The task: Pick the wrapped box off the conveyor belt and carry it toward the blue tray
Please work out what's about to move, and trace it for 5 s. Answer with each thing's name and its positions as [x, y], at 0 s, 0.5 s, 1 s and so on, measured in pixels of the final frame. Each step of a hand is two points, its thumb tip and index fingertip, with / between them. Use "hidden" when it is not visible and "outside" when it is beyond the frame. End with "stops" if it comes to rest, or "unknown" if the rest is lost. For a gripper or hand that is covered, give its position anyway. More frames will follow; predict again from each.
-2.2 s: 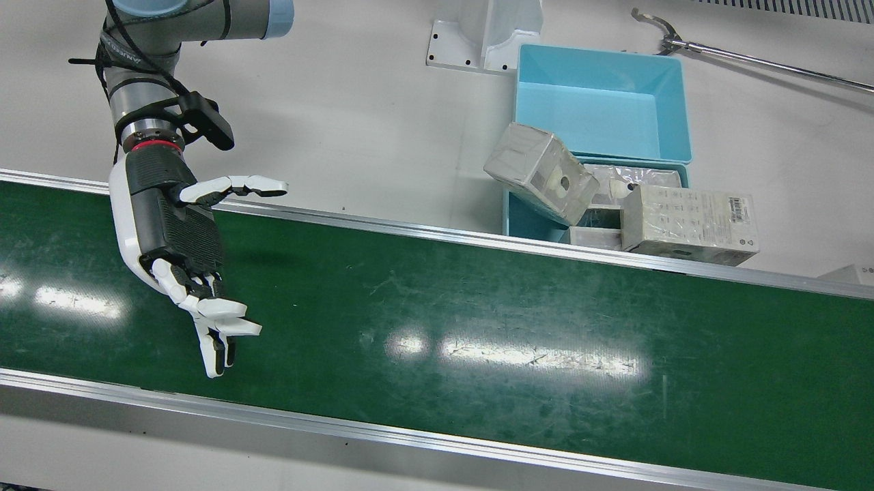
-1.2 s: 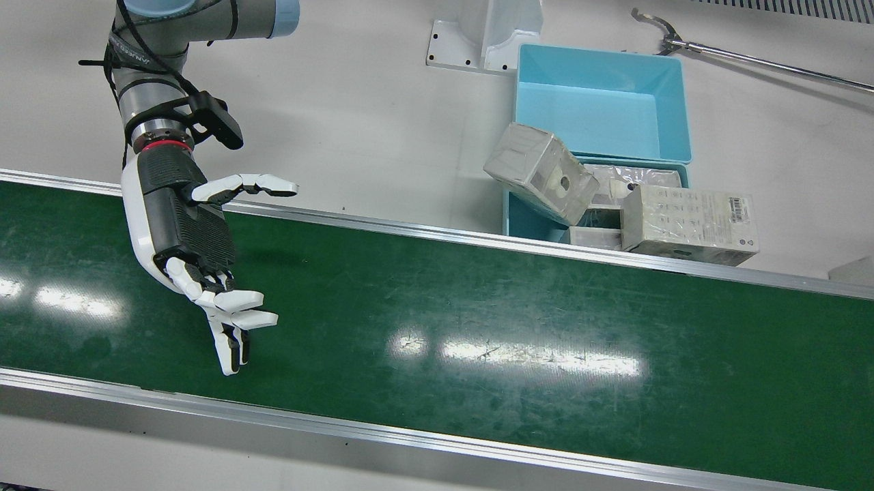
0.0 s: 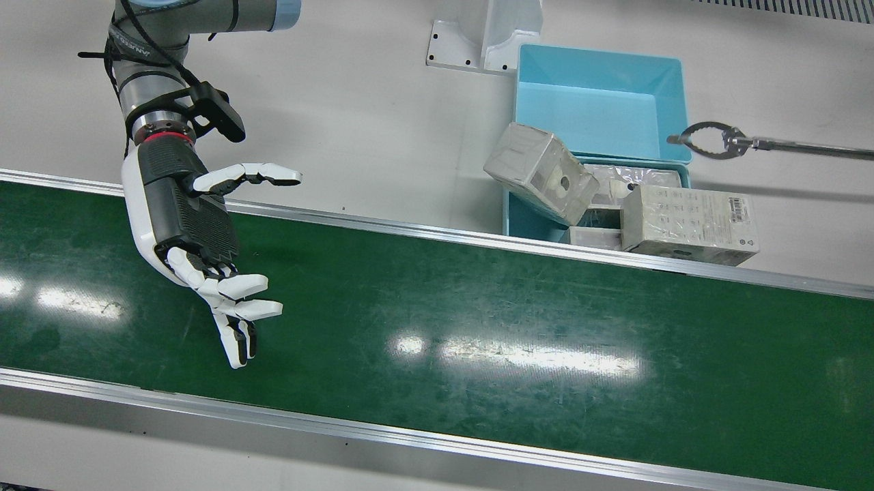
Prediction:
large white wrapped box: hidden hidden [873, 352] [869, 352] [862, 352] [853, 350] [839, 345] [826, 340] [814, 337] [793, 333] [771, 330]
blue storage bin: [595, 215] [685, 220] [775, 224] [815, 224] [816, 219] stops
metal reacher tool: [773, 145] hidden hidden hidden hidden [838, 104] [830, 100] [828, 75] [836, 16] [816, 54] [795, 92]
small white wrapped box: [541, 173] [644, 179] [748, 184] [792, 185] stops
wrapped box with barcode: [690, 225] [763, 223] [836, 222] [868, 217] [868, 210] stops
white and black robot hand: [300, 177]/[268, 282] [306, 177]/[274, 281] [311, 177]/[281, 279] [308, 174]/[274, 279] [299, 168]/[256, 279] [290, 167]/[241, 282] [280, 175]/[232, 289] [274, 182]/[226, 294] [276, 185]/[228, 296] [276, 181]/[228, 296] [276, 176]/[227, 296]

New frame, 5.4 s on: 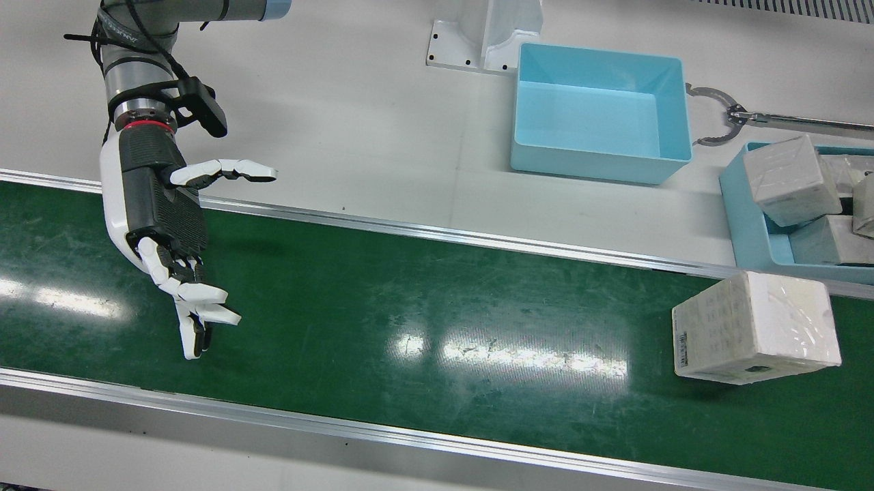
large white wrapped box: [755, 327] [725, 323] [694, 319] [661, 314] [627, 309] [602, 306] [580, 303] [555, 300] [521, 295] [487, 289] [456, 285]
empty blue tray: [602, 113] [602, 113] [602, 113] [602, 113] [602, 113] [591, 125] [576, 142] [564, 158] [560, 177] [556, 195] [554, 200]
metal reacher tool: [780, 120] [780, 120] [780, 120] [782, 96] [785, 72] [765, 76] [737, 91] [719, 96] [722, 78] [724, 61] [725, 56]
white and black robot hand: [276, 173]/[227, 296] [277, 173]/[229, 293] [279, 173]/[231, 291] [279, 172]/[232, 290] [280, 171]/[233, 289] [280, 170]/[234, 288] [281, 170]/[235, 287] [292, 176]/[250, 291] [328, 192]/[292, 305] [363, 209]/[335, 319] [387, 216]/[363, 322]

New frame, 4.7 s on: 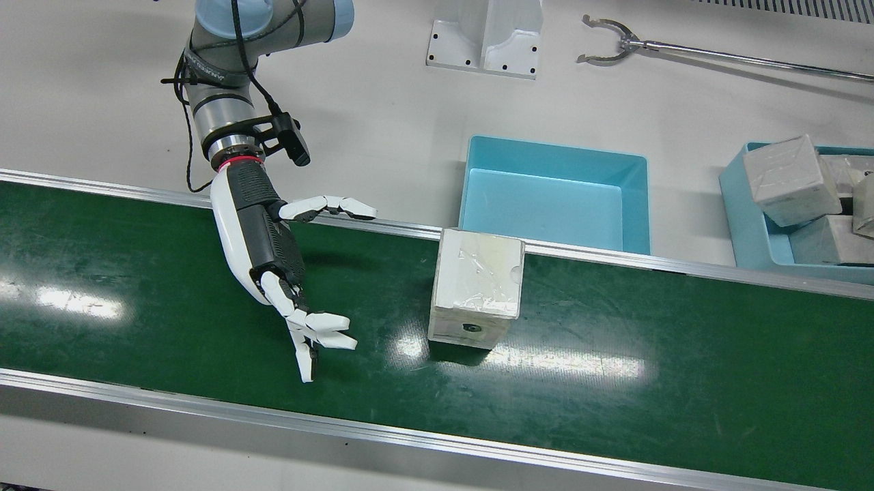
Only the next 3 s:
large white wrapped box: [477, 288] [447, 284] [417, 280] [403, 274] [395, 266] [437, 208] [495, 131]
blue storage bin: [817, 215] [836, 206] [856, 196] [855, 169] [848, 138] [833, 128] [815, 127]
white and black robot hand: [374, 214]/[348, 323] [393, 217]/[370, 321] [411, 220]/[392, 318] [408, 219]/[396, 303] [400, 217]/[394, 283] [435, 165]/[431, 222] [485, 95]/[481, 148]

